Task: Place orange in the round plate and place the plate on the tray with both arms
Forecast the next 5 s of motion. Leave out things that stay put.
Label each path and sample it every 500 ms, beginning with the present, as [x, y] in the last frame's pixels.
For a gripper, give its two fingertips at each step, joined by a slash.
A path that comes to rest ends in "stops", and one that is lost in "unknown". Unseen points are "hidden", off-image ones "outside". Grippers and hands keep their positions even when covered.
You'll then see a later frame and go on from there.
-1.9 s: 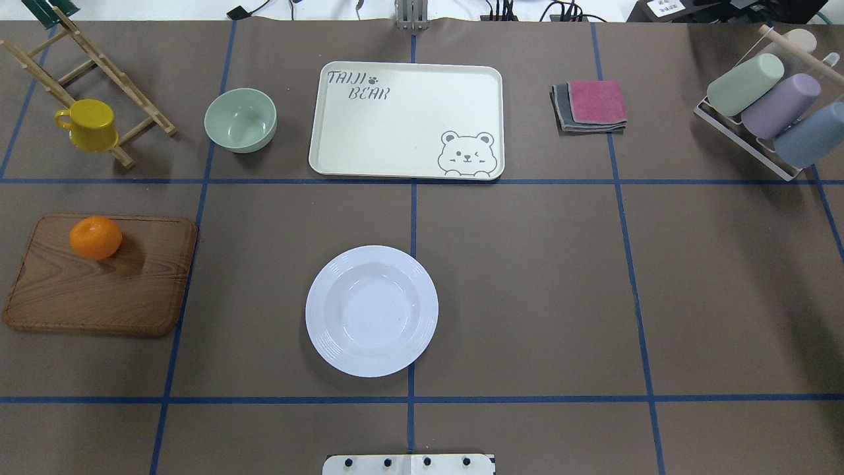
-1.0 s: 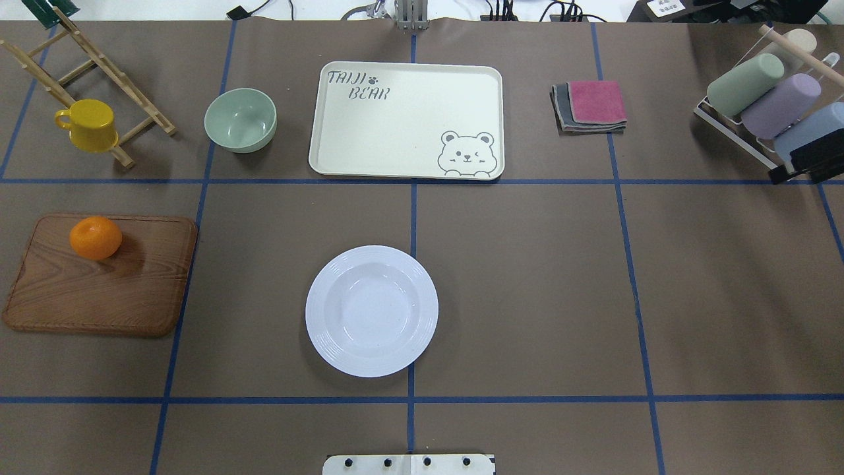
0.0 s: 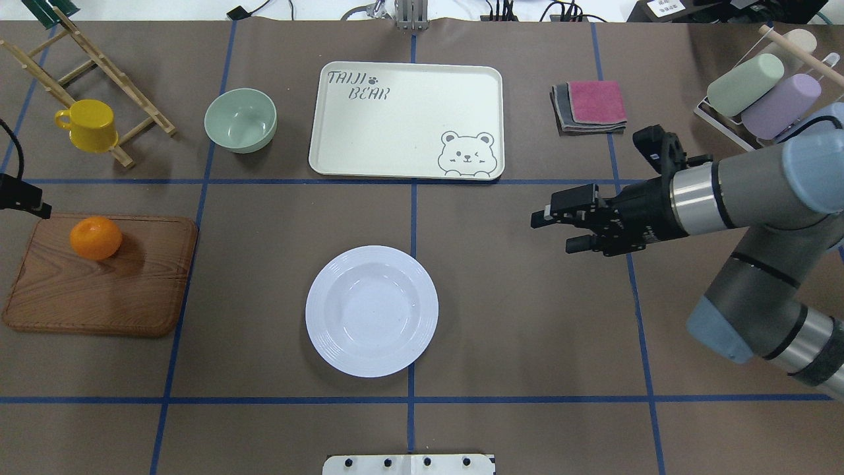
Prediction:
orange: [96, 237] [96, 237] [96, 237] [96, 237] [99, 240] [122, 228] [204, 203] [279, 240] [340, 280] [353, 308] [354, 303]
robot's left gripper: outside/[48, 212] [54, 226]/[105, 222] [66, 227]/[116, 225] [73, 228]/[122, 226] [82, 233]/[126, 231] [100, 227]/[139, 224] [189, 200]/[228, 191] [286, 233]/[325, 222] [321, 276]/[360, 266] [324, 294]/[366, 285] [318, 294]/[366, 283]
robot's right gripper: [534, 222]/[566, 246] [486, 242]/[520, 268] [472, 257]/[506, 282] [467, 264]/[501, 288] [465, 267]/[499, 290] [459, 265]/[492, 288] [439, 264]/[465, 286] [440, 273]/[466, 294] [431, 291]/[459, 311] [422, 301]/[450, 321] [406, 304]/[435, 323]

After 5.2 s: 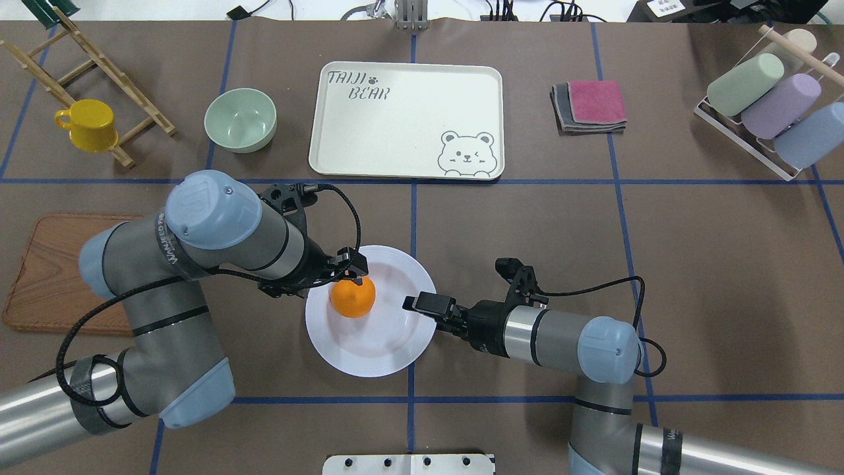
orange: [352, 296] [343, 299] [333, 291] [325, 270] [321, 179] [347, 95] [377, 81] [386, 101] [388, 104] stops
white round plate: [372, 310] [362, 307] [354, 302] [347, 285] [340, 198] [361, 111] [390, 93] [398, 112] [401, 116] stops
robot's left gripper: [308, 290]/[357, 279] [272, 268]/[323, 257] [239, 246]/[292, 239] [166, 220]/[219, 217] [93, 188]/[147, 194] [57, 169]/[109, 181] [54, 167]/[106, 179] [53, 167]/[106, 179] [51, 165]/[103, 177] [46, 163]/[99, 176] outside/[13, 196]
robot's right gripper: [404, 303]/[432, 322] [397, 301]/[417, 315] [395, 301]/[402, 306] [391, 285]/[392, 286] [386, 204]/[387, 206] [407, 119]/[408, 121] [420, 112]/[420, 114] [424, 135]/[426, 137] [424, 135]/[451, 161] [474, 149]/[521, 162] [597, 72]/[651, 75]

